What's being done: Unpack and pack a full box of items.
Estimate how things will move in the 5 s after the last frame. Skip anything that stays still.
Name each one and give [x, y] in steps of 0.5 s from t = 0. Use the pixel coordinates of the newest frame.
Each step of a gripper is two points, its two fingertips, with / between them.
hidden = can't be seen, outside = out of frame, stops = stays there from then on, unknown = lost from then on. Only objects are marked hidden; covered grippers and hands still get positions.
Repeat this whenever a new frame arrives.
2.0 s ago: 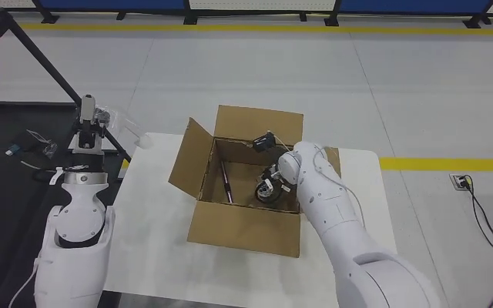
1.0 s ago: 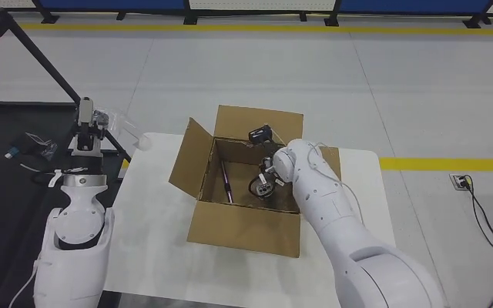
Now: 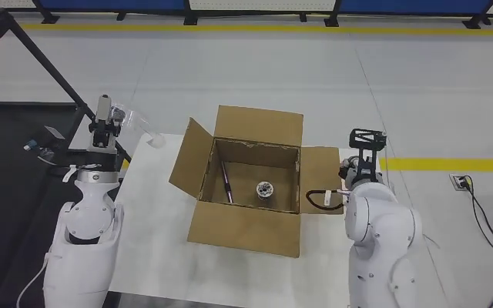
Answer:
small spray can: [347, 169] [364, 200] [364, 201] [364, 201] [364, 202] [364, 202] [364, 202] hidden hidden [364, 202] [364, 202]
round metal part with holes: [264, 191] [264, 191] [264, 191] [264, 191] [264, 191] [264, 191] [271, 190] [304, 186] [337, 182] [354, 217] [362, 232]
clear plastic bag: [137, 125] [140, 124] [138, 123] [136, 122] [134, 122] [134, 123] [136, 125] [140, 124] [144, 123] [146, 120] [146, 119]
robot's left gripper: [112, 110]/[105, 98] [116, 109]/[110, 97] [118, 108]/[113, 96] [116, 108]/[112, 96] [108, 107]/[99, 96] [110, 108]/[102, 96] [109, 111]/[101, 99] [115, 111]/[107, 99] [121, 107]/[114, 95] [122, 104]/[116, 91] [124, 101]/[120, 88]
robot's right gripper: [347, 161]/[361, 163] [362, 190]/[373, 194] [355, 193]/[381, 202] [325, 153]/[374, 160] [248, 189]/[280, 167] [247, 200]/[279, 183] [251, 182]/[264, 176] [247, 169]/[260, 160] [327, 178]/[348, 176] [350, 219]/[368, 221] [352, 229]/[369, 233]

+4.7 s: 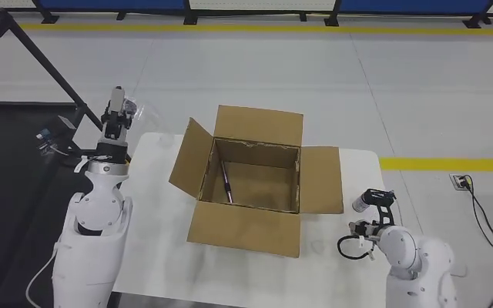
clear plastic bag: [146, 119] [146, 118] [140, 118] [130, 122] [128, 124] [132, 121] [134, 121] [132, 122] [122, 125] [123, 123] [125, 121]
robot's left gripper: [123, 103]/[119, 90] [124, 101]/[120, 88] [118, 102]/[112, 89] [104, 106]/[97, 93] [101, 110]/[93, 96] [105, 108]/[97, 94] [110, 104]/[103, 91] [107, 107]/[99, 95] [96, 111]/[86, 97] [94, 109]/[86, 92] [99, 108]/[93, 90]
robot's right gripper: [352, 224]/[369, 228] [350, 228]/[372, 234] [341, 195]/[387, 207] [278, 145]/[330, 139] [215, 164]/[259, 135] [239, 181]/[281, 160] [277, 183]/[323, 178] [280, 185]/[318, 185] [226, 184]/[266, 163] [214, 194]/[251, 179] [208, 198]/[244, 184]

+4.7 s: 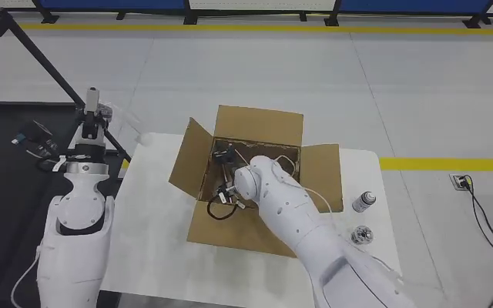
clear plastic bag: [124, 122] [126, 121] [128, 120] [129, 119] [130, 119] [131, 119] [133, 120] [135, 123] [138, 124] [144, 122] [136, 126]
robot's left gripper: [99, 108]/[93, 90] [98, 108]/[92, 90] [101, 107]/[94, 89] [105, 106]/[98, 88] [104, 104]/[97, 87] [108, 103]/[102, 88] [108, 103]/[101, 88] [113, 107]/[107, 94] [114, 108]/[108, 95] [121, 108]/[116, 94] [109, 114]/[103, 101]
robot's right gripper: [210, 195]/[247, 182] [206, 204]/[242, 188] [205, 212]/[241, 194] [215, 199]/[252, 182] [232, 191]/[268, 176] [221, 177]/[256, 160] [219, 176]/[255, 159] [217, 176]/[253, 159] [232, 168]/[268, 154] [252, 199]/[289, 172] [264, 210]/[293, 177]

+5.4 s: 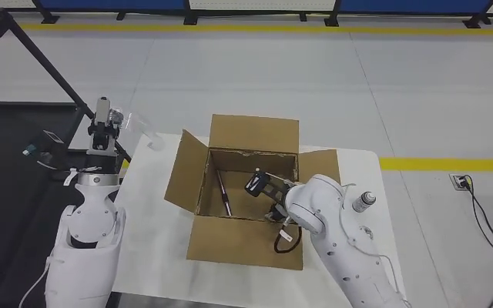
open cardboard box: [250, 189] [250, 189] [250, 189] [250, 189] [250, 189] [248, 189] [247, 189] [247, 189] [247, 190] [246, 192] [242, 198]
robot's right gripper: [265, 220]/[291, 184] [235, 204]/[268, 176] [219, 199]/[255, 180] [214, 204]/[249, 185] [209, 216]/[244, 195] [208, 212]/[243, 193] [210, 202]/[248, 189] [210, 210]/[247, 194] [208, 214]/[245, 196] [206, 228]/[239, 205] [215, 245]/[243, 212]

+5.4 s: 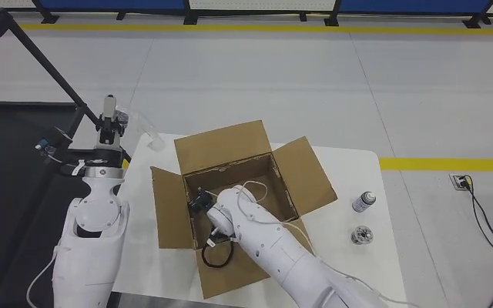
metal rod with black band: hidden hidden hidden hidden hidden hidden hidden [231, 202] [244, 202] [250, 203] [250, 203]
robot's right gripper: [209, 242]/[238, 211] [212, 241]/[238, 214] [230, 219]/[231, 218] [226, 217]/[235, 211] [221, 214]/[232, 208] [223, 213]/[229, 209] [220, 202]/[221, 201] [229, 200]/[230, 199] [251, 210]/[252, 209] [249, 211]/[260, 204] [247, 212]/[256, 206]

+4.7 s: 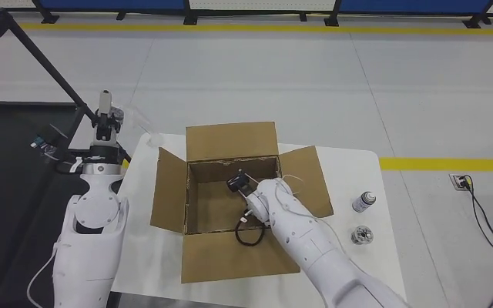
metal rod with black band: [250, 203] [250, 203] [240, 194] [262, 181] [337, 197] [347, 229] [337, 236] [334, 235] stops
robot's left gripper: [110, 111]/[105, 93] [108, 112]/[102, 95] [108, 110]/[102, 93] [110, 107]/[103, 92] [116, 108]/[109, 95] [121, 108]/[114, 97] [117, 111]/[111, 100] [118, 110]/[113, 99] [116, 112]/[111, 101] [111, 116]/[104, 104] [108, 119]/[102, 107]
robot's right gripper: [248, 211]/[258, 204] [250, 209]/[251, 208] [236, 196]/[236, 195] [256, 180]/[257, 180] [340, 198]/[341, 198] [341, 230]/[342, 230] [336, 234]/[337, 234] [326, 216]/[358, 222] [329, 176]/[371, 186] [316, 163]/[352, 177] [298, 158]/[322, 167]

